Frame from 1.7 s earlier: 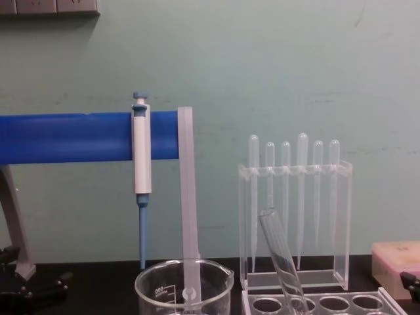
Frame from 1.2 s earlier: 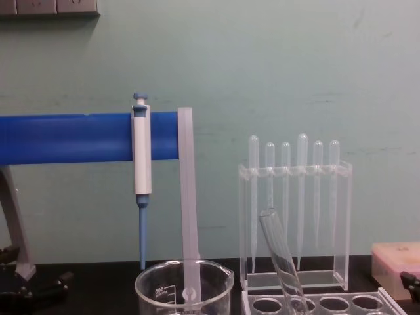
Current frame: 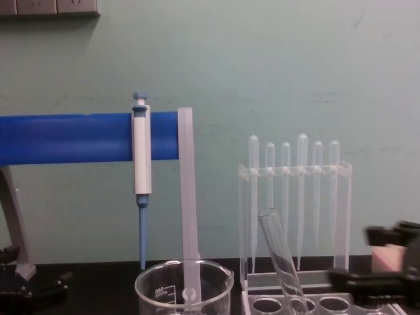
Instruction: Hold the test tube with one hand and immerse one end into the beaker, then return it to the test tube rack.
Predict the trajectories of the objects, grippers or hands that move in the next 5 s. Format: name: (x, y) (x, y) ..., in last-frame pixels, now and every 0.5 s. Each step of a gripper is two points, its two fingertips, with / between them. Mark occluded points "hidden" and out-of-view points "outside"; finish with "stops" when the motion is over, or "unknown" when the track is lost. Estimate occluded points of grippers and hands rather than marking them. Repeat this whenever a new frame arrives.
glass test tube: (293, 290) (293, 290) (293, 289) (295, 280) (302, 238) (309, 195) (302, 164) (243, 183) (184, 201) (185, 235) (186, 269)
right gripper: (331, 278)/(369, 236) (305, 267)/(336, 234) (279, 257)/(302, 233) (261, 238)/(278, 223) (276, 190)/(292, 179) (290, 141)/(306, 135) (289, 106)/(306, 103) (229, 127)/(246, 122) (169, 148)/(187, 140) (169, 183)/(187, 174) (170, 219)/(188, 208)

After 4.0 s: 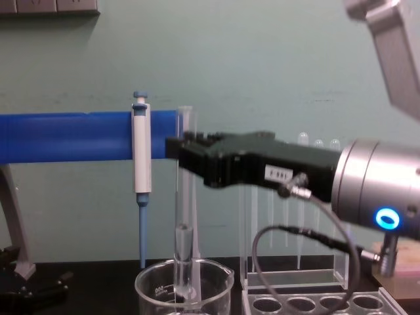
glass test tube: (184, 201) (185, 235) (186, 269) (188, 281) stops
right gripper: (169, 148)/(187, 140) (169, 183)/(187, 174) (170, 219)/(188, 208) (171, 231)/(188, 220) stops

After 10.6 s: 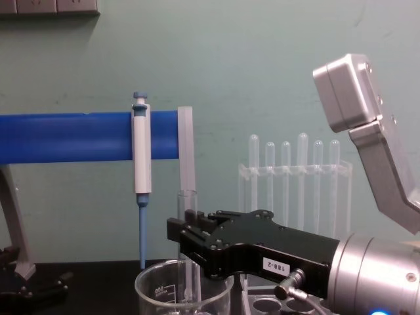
glass test tube: (188, 280) (188, 280) (188, 280) (188, 280) (188, 280) (188, 280) (188, 275) (193, 219) (223, 125) (296, 162) (308, 199)
right gripper: (171, 228)/(188, 219) (171, 228)/(188, 219) (171, 228)/(188, 219) (171, 228)/(188, 219) (171, 228)/(188, 219) (171, 228)/(188, 219) (170, 224)/(188, 214) (177, 162)/(195, 154) (209, 65)/(228, 62) (282, 104)/(299, 100) (292, 144)/(310, 138)

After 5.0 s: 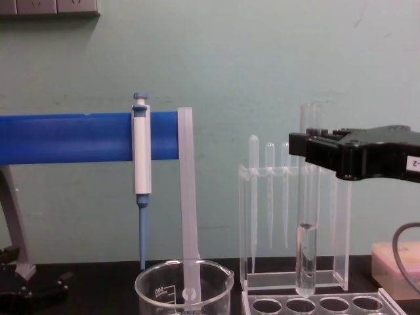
glass test tube: (308, 199) (308, 214) (308, 229) (308, 243) (308, 258) (308, 271) (304, 280) (294, 286) stops
right gripper: (292, 144)/(310, 138) (292, 159)/(309, 152) (292, 174)/(309, 167) (291, 189)/(308, 182) (292, 204)/(308, 197) (291, 219)/(308, 210) (286, 229)/(307, 219) (277, 234)/(307, 219) (329, 164)/(386, 150) (419, 226)/(419, 210) outside

